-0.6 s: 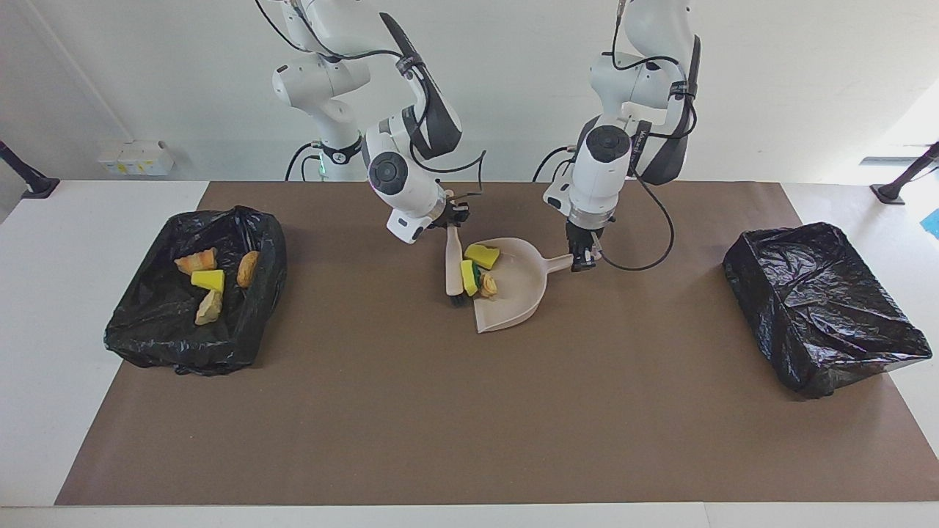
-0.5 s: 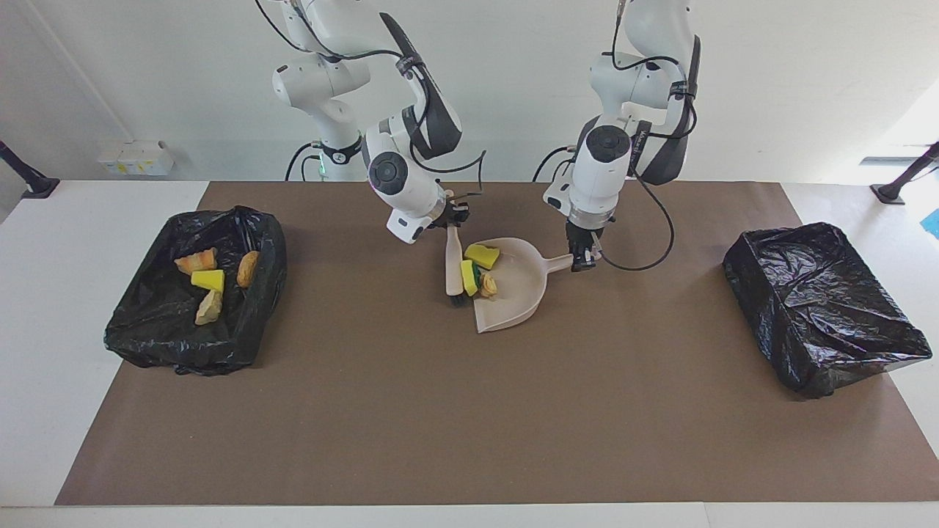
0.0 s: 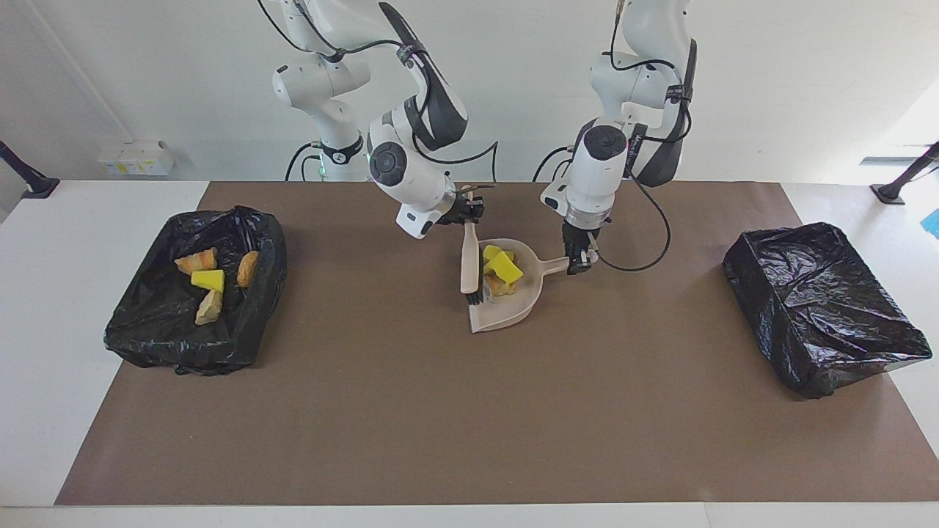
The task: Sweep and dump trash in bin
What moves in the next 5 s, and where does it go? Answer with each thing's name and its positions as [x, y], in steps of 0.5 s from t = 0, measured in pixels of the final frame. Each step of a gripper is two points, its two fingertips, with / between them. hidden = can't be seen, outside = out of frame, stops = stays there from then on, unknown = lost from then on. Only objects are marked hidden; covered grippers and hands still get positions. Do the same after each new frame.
beige hand brush: [469, 260] [442, 249] [426, 242] [447, 240] [472, 238] stops
beige dustpan: [506, 283] [537, 283] [561, 283] [624, 278] [745, 264] [835, 251] [850, 267] [879, 266] [893, 255] [824, 279] [728, 318]
yellow sponge piece: [494, 255] [523, 257] [546, 258] [608, 253] [726, 239] [807, 226] [818, 247] [818, 265] [820, 272] stops
yellow sponge piece: [505, 268] [541, 270] [568, 271] [633, 266] [758, 250] [842, 235] [843, 258] [822, 282] stops
brown bread piece: [500, 285] [532, 286] [556, 287] [620, 282] [744, 267] [829, 252] [829, 274] [834, 290] [829, 297] stops
pale food scrap: [487, 283] [515, 284] [537, 285] [601, 280] [724, 266] [807, 252] [812, 275] [810, 291] stops
robot's left gripper: [564, 267]/[568, 278] [581, 273]/[585, 283] [647, 265]/[653, 278] [727, 258]/[735, 271] [818, 242]/[828, 254] [914, 211]/[926, 222] outside outside outside [899, 220]/[915, 230] [767, 245]/[784, 253]
robot's right gripper: [472, 213]/[482, 210] [419, 196]/[430, 196] [438, 204]/[448, 204] [470, 205]/[479, 204] [467, 207]/[476, 206] [460, 208]/[486, 206] [438, 225]/[475, 224] [401, 247]/[442, 249] [327, 257]/[372, 263] [236, 210]/[286, 214] [200, 175]/[250, 181]

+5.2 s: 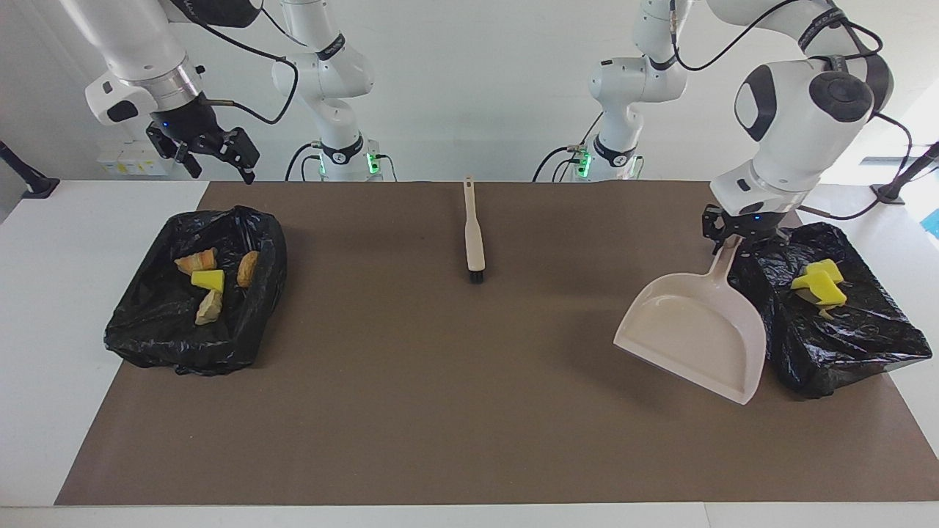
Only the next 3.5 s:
beige dustpan: [695, 330] [620, 346] [520, 358] [491, 363] [481, 365] stops
robot's left gripper: [719, 252]/[735, 258] [614, 272]/[628, 274] [512, 287]/[526, 288] [472, 300]/[492, 301] [524, 298]/[567, 296] [630, 280]/[677, 283] [704, 241]/[752, 246] [717, 213]/[768, 217]

